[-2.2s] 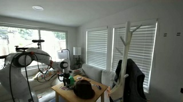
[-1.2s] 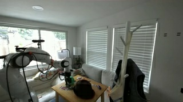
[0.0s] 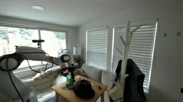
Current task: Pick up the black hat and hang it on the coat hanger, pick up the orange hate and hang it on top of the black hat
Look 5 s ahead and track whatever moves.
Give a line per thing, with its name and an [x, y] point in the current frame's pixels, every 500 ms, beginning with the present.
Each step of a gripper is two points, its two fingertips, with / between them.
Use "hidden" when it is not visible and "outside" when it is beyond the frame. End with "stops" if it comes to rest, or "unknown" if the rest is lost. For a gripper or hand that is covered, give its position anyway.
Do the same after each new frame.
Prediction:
black hat: [84, 89] [84, 89] [84, 89] [84, 89] [84, 89] [84, 89] [86, 86] [87, 82] [89, 78] [93, 71] [97, 63]
gripper: [74, 82]/[74, 81] [78, 82]/[79, 80] [80, 85]/[81, 82] [81, 85]/[83, 82] [82, 85]/[83, 83] [83, 84]/[83, 83] [84, 80]/[84, 80] [87, 72]/[87, 72] [87, 71]/[87, 71] [88, 67]/[88, 67] [92, 58]/[92, 58]

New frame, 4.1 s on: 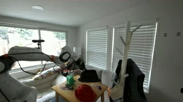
black hat: [90, 76] [94, 69] [98, 61] [102, 55] [106, 53] [109, 51] [112, 53] [114, 57] stops
gripper: [87, 71]/[87, 71] [89, 65]/[89, 65] [94, 56]/[93, 56] [97, 49]/[97, 49] [99, 44]/[99, 44] [103, 44]/[103, 44] [106, 48]/[106, 48] [107, 50]/[105, 49] [101, 54]/[100, 52] [92, 63]/[92, 60] [88, 75]/[89, 71]

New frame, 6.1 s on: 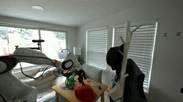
red-orange hat: [85, 93] [85, 93] [85, 93] [85, 93] [87, 92] [92, 82] [94, 72] [96, 69] [97, 66] [98, 60] [100, 56]
gripper: [84, 85]/[86, 80] [83, 91]/[86, 85] [84, 91]/[86, 86] [84, 91]/[85, 89] [86, 88]/[86, 88] [90, 79]/[90, 78] [93, 68]/[93, 68] [94, 66]/[93, 65] [94, 63]/[94, 63] [95, 56]/[95, 56] [97, 52]/[97, 52]

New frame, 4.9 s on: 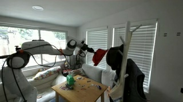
red-orange hat: [99, 56] [103, 55] [106, 54] [109, 54] [110, 55] stops
gripper: [96, 53]/[96, 53] [100, 50]/[100, 51] [103, 51]/[103, 51] [105, 52]/[105, 53] [106, 51]/[106, 51] [106, 51]/[106, 51] [106, 51]/[106, 52] [106, 52]/[107, 53] [104, 52]/[106, 54] [103, 53]/[105, 55] [100, 53]/[102, 54]

